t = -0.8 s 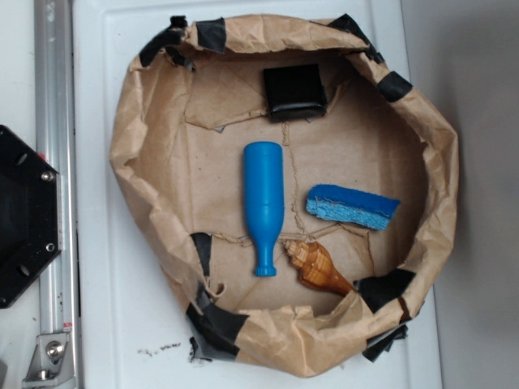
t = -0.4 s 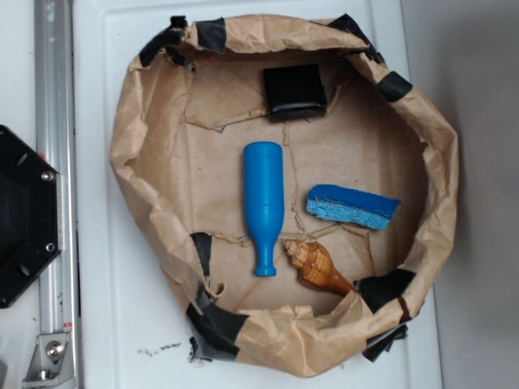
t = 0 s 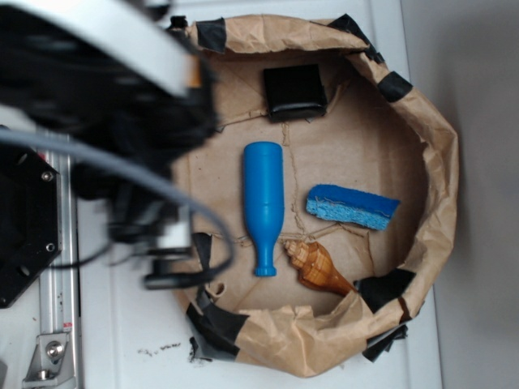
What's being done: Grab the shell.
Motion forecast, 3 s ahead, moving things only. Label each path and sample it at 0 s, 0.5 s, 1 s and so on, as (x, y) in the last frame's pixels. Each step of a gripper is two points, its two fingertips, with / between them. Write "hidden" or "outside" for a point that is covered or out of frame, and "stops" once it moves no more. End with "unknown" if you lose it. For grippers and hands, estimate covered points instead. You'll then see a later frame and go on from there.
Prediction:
orange-brown spiral shell: (319, 267) (319, 267) (319, 267) (321, 268) (331, 274) hidden hidden
blue sponge: (352, 207) hidden hidden hidden (373, 203) (377, 198) (381, 197)
blue plastic bottle: (264, 203) (264, 203) (264, 203) (264, 203) hidden (264, 203) (227, 189)
black robot gripper: (93, 166)/(166, 174) (203, 184)/(274, 199) (312, 203)/(381, 223) (296, 230)/(364, 251) (296, 247)/(357, 267) (306, 247)/(347, 271) (264, 190)/(304, 211)

